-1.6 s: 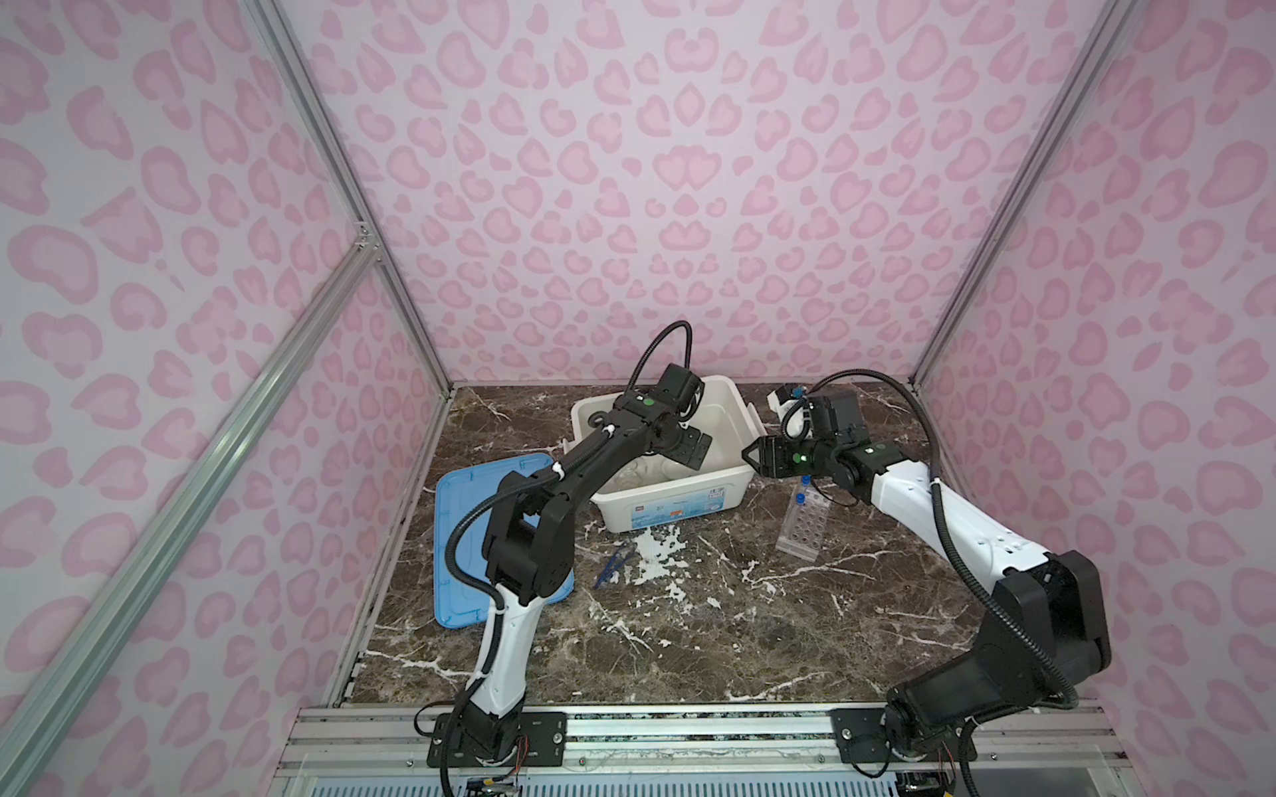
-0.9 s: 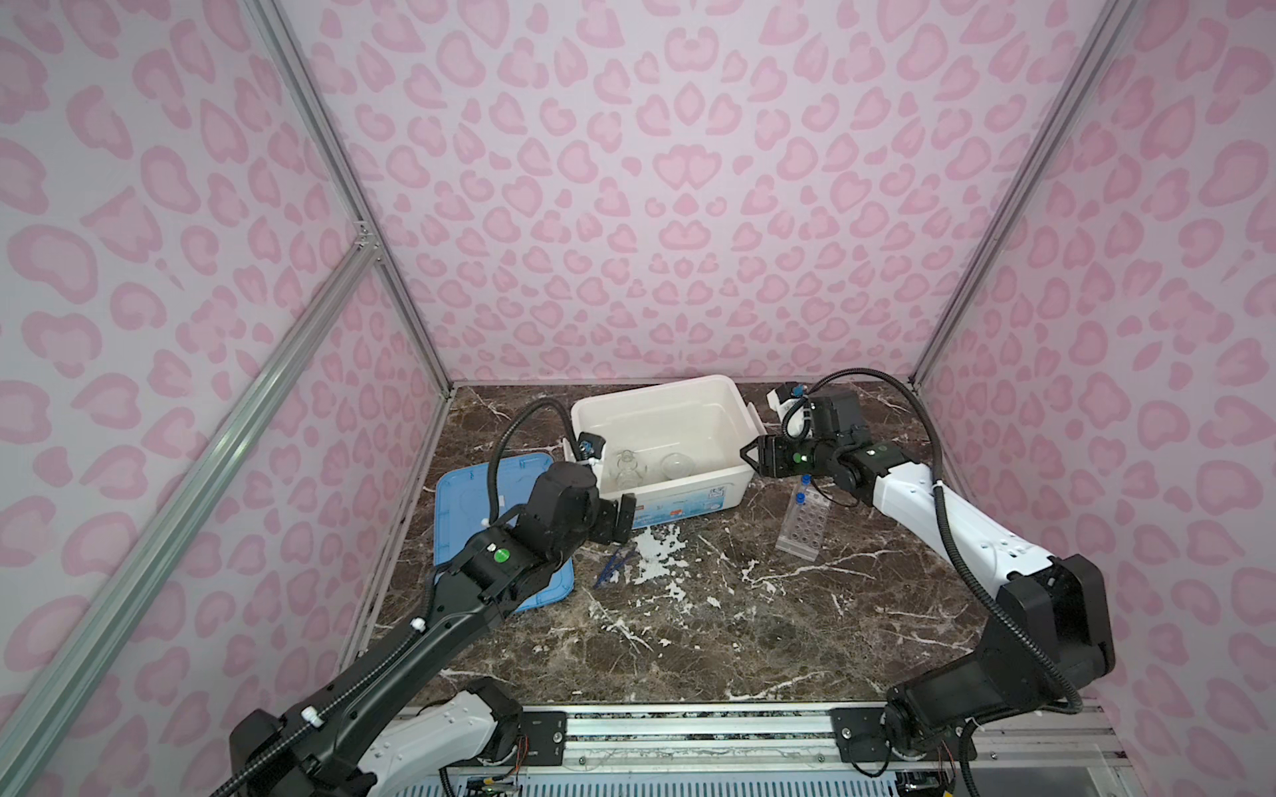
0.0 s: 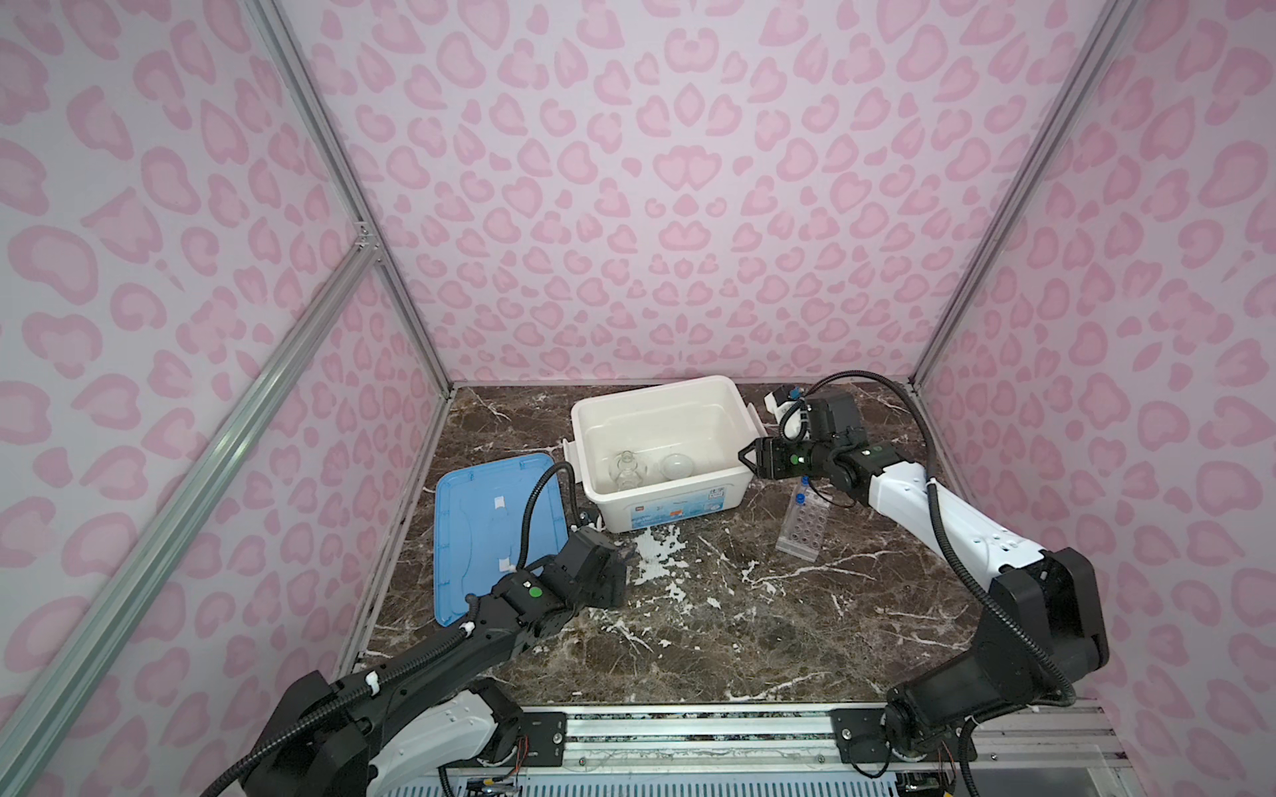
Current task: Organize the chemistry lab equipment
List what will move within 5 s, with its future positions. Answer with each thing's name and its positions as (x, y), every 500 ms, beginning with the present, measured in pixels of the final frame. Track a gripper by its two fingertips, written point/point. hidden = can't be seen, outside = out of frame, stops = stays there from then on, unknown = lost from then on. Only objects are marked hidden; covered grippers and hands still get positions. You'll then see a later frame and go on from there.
blue tweezers: hidden hidden hidden hidden hidden (682, 504) (686, 454) (705, 416) (712, 420) hidden hidden
robot's left gripper: (573, 567)/(620, 573) (594, 567)/(628, 574) (605, 573)/(624, 578) (621, 572)/(627, 573) (644, 582)/(648, 583) (673, 551)/(677, 553) (678, 470)/(682, 472) (699, 427)/(703, 428) (704, 441)/(707, 442) (690, 456)/(693, 457) (689, 467)/(692, 468)

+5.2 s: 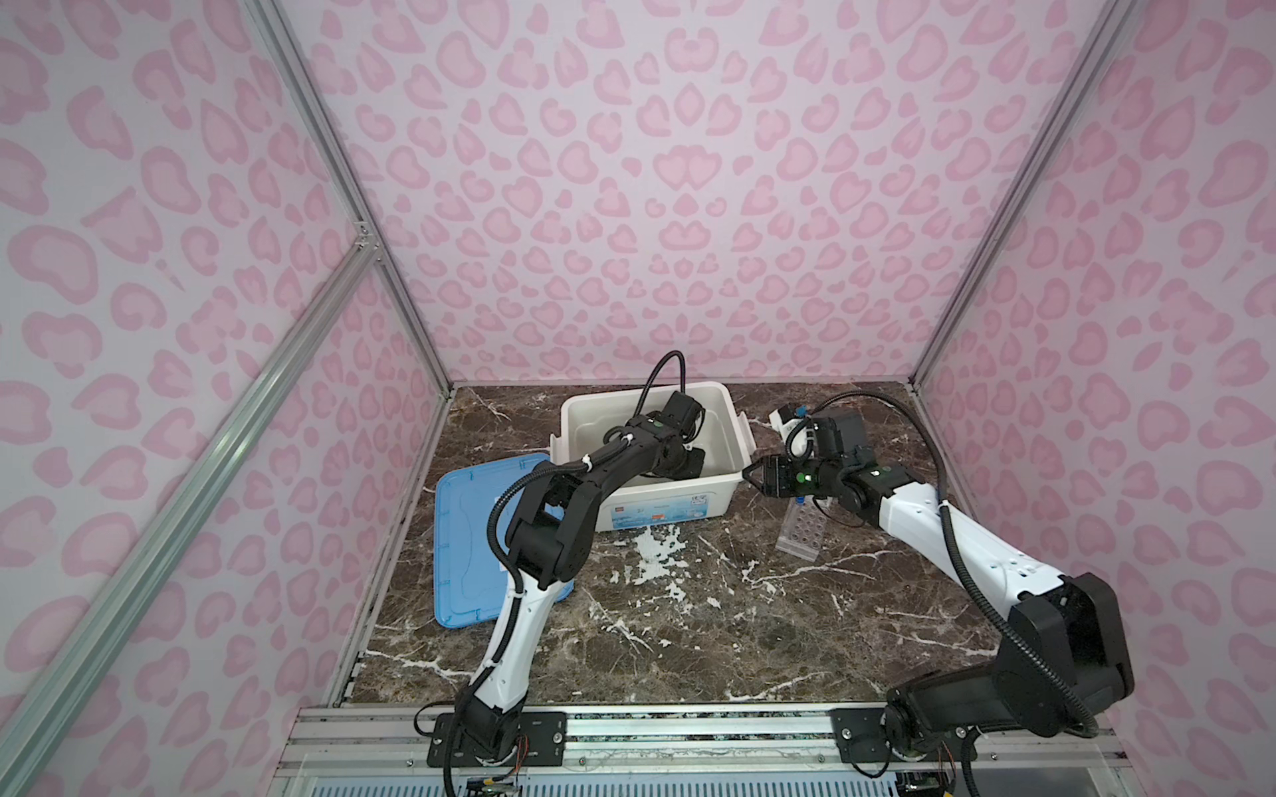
blue plastic lid: (500, 538) (500, 538) (500, 538) (500, 538) (500, 538) (502, 538) (509, 528) (505, 513) (496, 497) (470, 470) (451, 453)
robot's left gripper: (687, 471)/(692, 472) (678, 455)/(708, 462) (624, 422)/(676, 430) (449, 531)/(500, 500) (417, 598)/(457, 552) (428, 596)/(456, 564) (444, 577)/(456, 564) (463, 563)/(465, 561) (457, 543)/(458, 541) (429, 523)/(431, 522) (406, 509)/(408, 507)

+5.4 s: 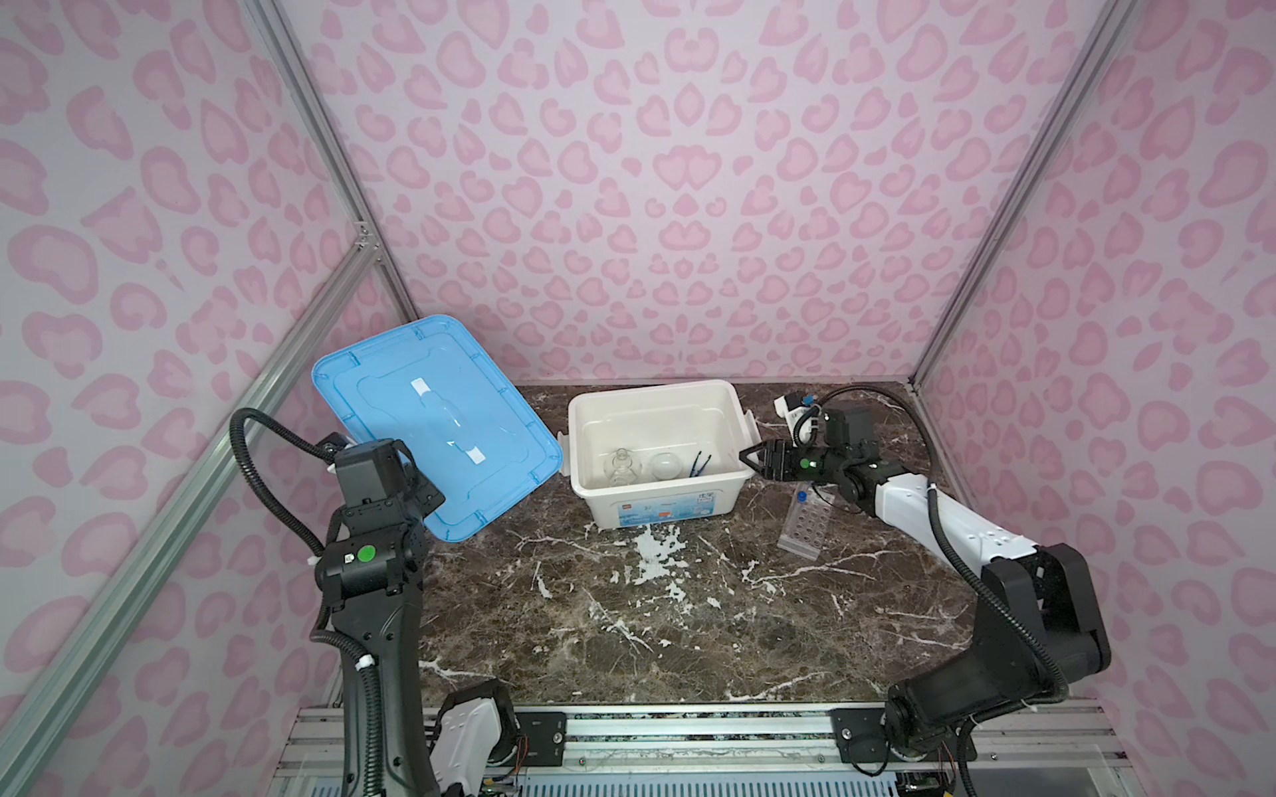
blue plastic lid: (437, 426) (546, 409) (644, 397) (666, 389) (684, 383) (690, 375) (695, 350) (674, 347) (664, 381) (655, 409) (652, 415)
robot's left gripper: (396, 489)/(398, 488) (480, 452)/(482, 451) (573, 425)/(574, 424) (600, 412)/(602, 411) (615, 406)/(617, 406) (612, 406)/(630, 403) (569, 403)/(618, 396) (541, 394)/(587, 383) (529, 395)/(554, 373) (542, 407)/(562, 382) (572, 416)/(585, 398)
robot's right gripper: (741, 455)/(759, 455) (730, 441)/(747, 441) (723, 429)/(735, 428) (727, 426)/(738, 426) (724, 429)/(729, 429) (731, 428)/(734, 428) (746, 405)/(751, 403) (741, 414)/(748, 409) (722, 421)/(726, 416) (709, 438)/(712, 433) (704, 443)/(706, 438)

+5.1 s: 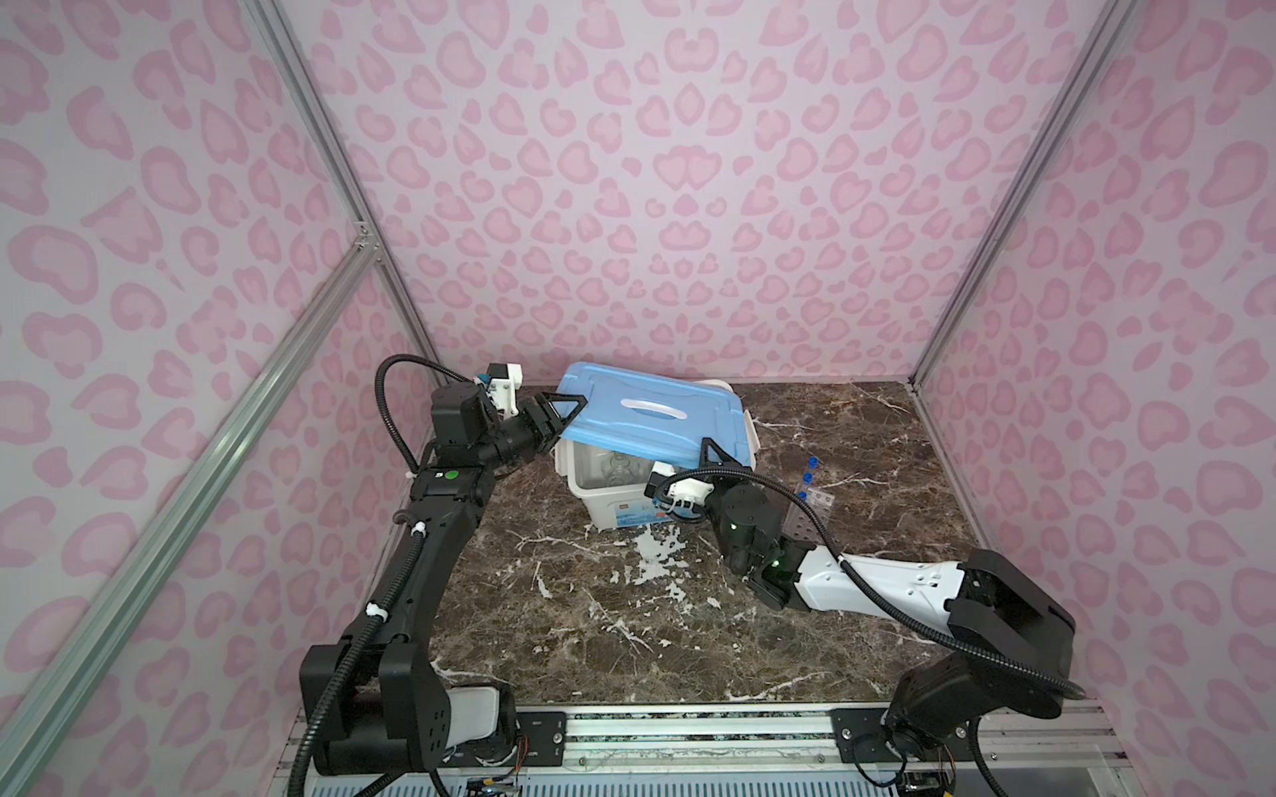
robot's left gripper: (574, 417)/(585, 400) (582, 424)/(585, 417) (580, 410)/(583, 404) (580, 399)/(583, 393) (587, 403)/(589, 397) (585, 417)/(587, 411) (586, 420)/(588, 414) (592, 423)/(594, 417) (591, 430)/(593, 424) (579, 448)/(586, 431) (546, 471)/(569, 443)
robot's right gripper: (703, 446)/(705, 441) (699, 467)/(706, 451) (695, 484)/(711, 452) (699, 485)/(733, 444) (750, 437)/(787, 421) (742, 431)/(769, 428) (735, 433)/(757, 433) (734, 433)/(754, 433) (731, 435)/(749, 435) stops

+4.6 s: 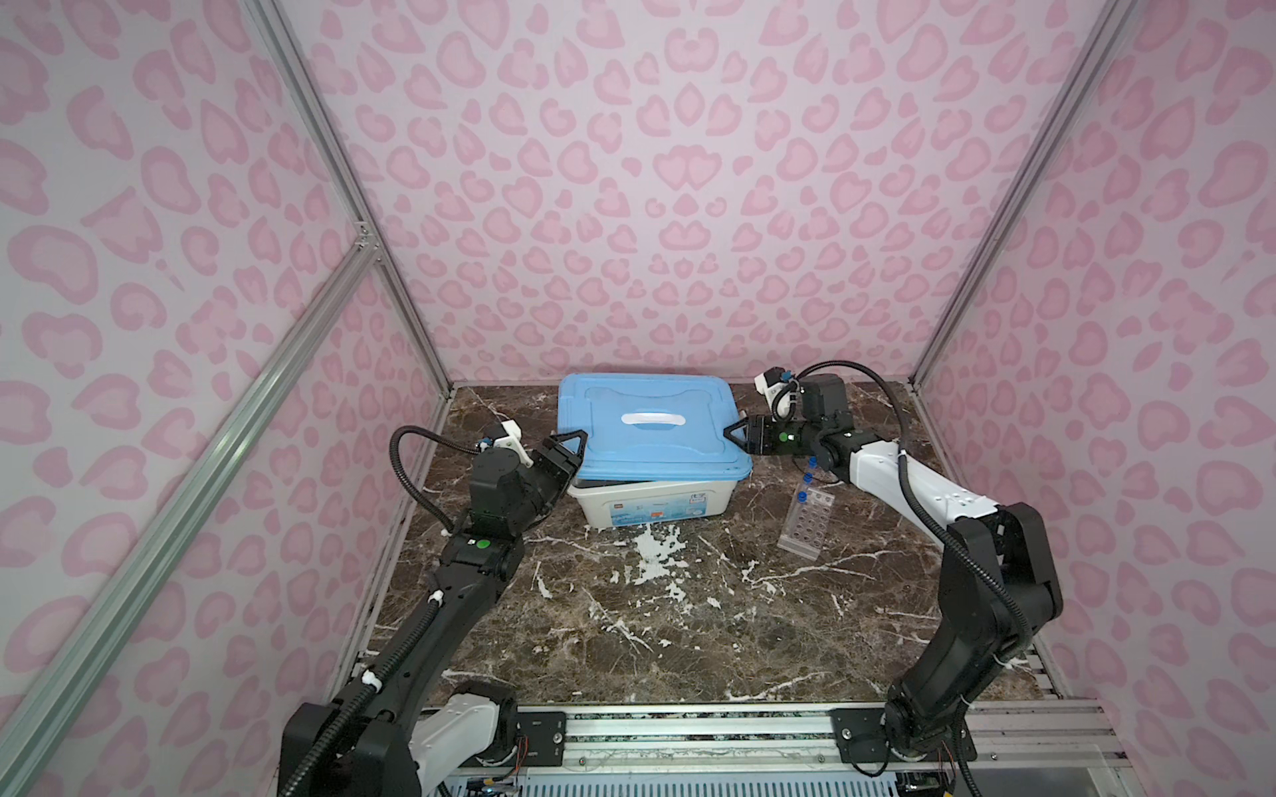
robot's left gripper: (573, 454)/(584, 433) (541, 480)/(566, 450) (530, 483)/(562, 455) (549, 477)/(576, 453) (562, 466)/(583, 442) (564, 463)/(582, 445) (566, 456)/(584, 445) (570, 449)/(583, 443) (569, 448)/(587, 441) (550, 455)/(587, 441) (472, 491)/(520, 464)
robot's right gripper: (724, 433)/(740, 433) (723, 435)/(740, 435) (735, 425)/(761, 426) (735, 428)/(757, 435) (728, 419)/(741, 430) (726, 419)/(743, 426) (720, 424)/(738, 424) (726, 421)/(743, 419) (727, 421)/(743, 418) (735, 418)/(769, 414) (832, 428)/(877, 434)

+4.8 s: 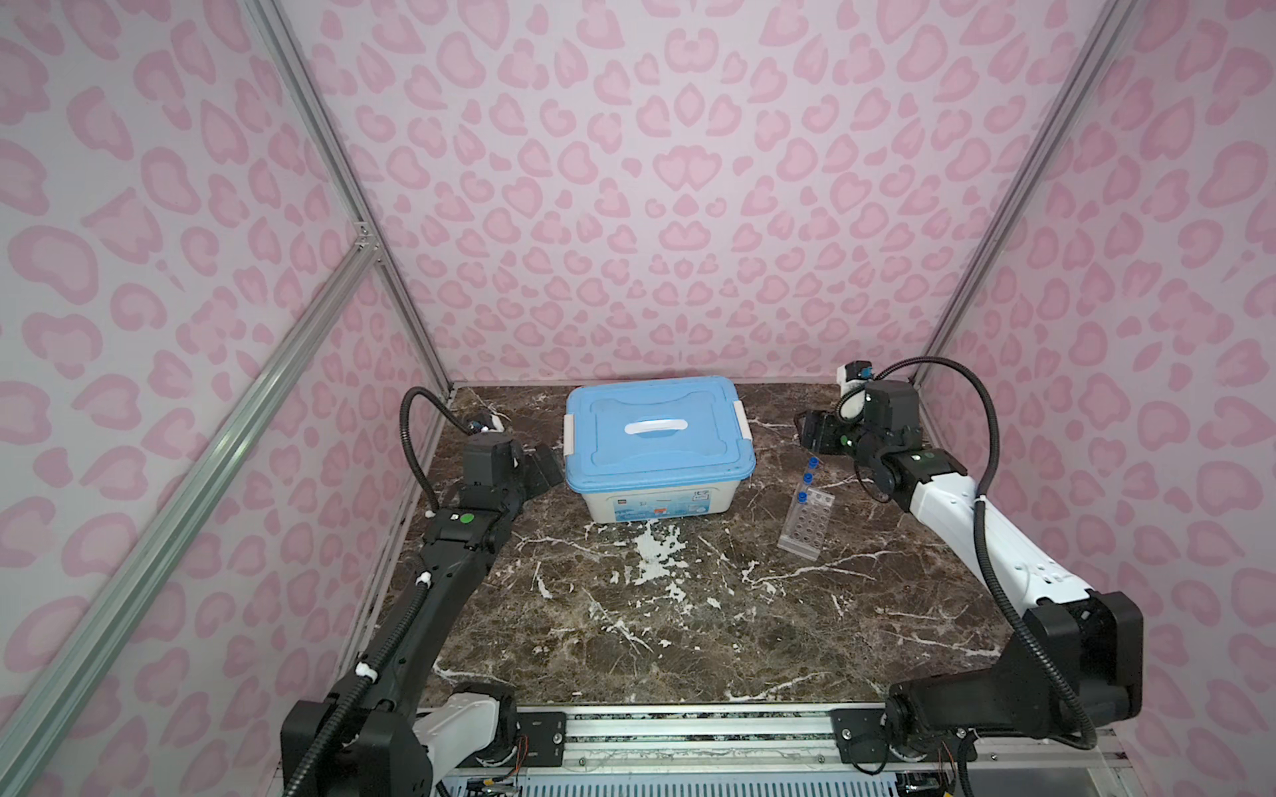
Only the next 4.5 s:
robot's left gripper: (505, 473)/(552, 452) (449, 521)/(496, 489) (445, 535)/(493, 504) (455, 535)/(505, 511) (465, 517)/(516, 499) (472, 505)/(522, 490) (474, 498)/(523, 486) (487, 493)/(535, 486) stops
robot's right gripper: (795, 417)/(835, 419) (869, 444)/(918, 456) (869, 478)/(917, 490) (868, 484)/(916, 496) (856, 485)/(904, 493) (844, 490)/(892, 495) stops

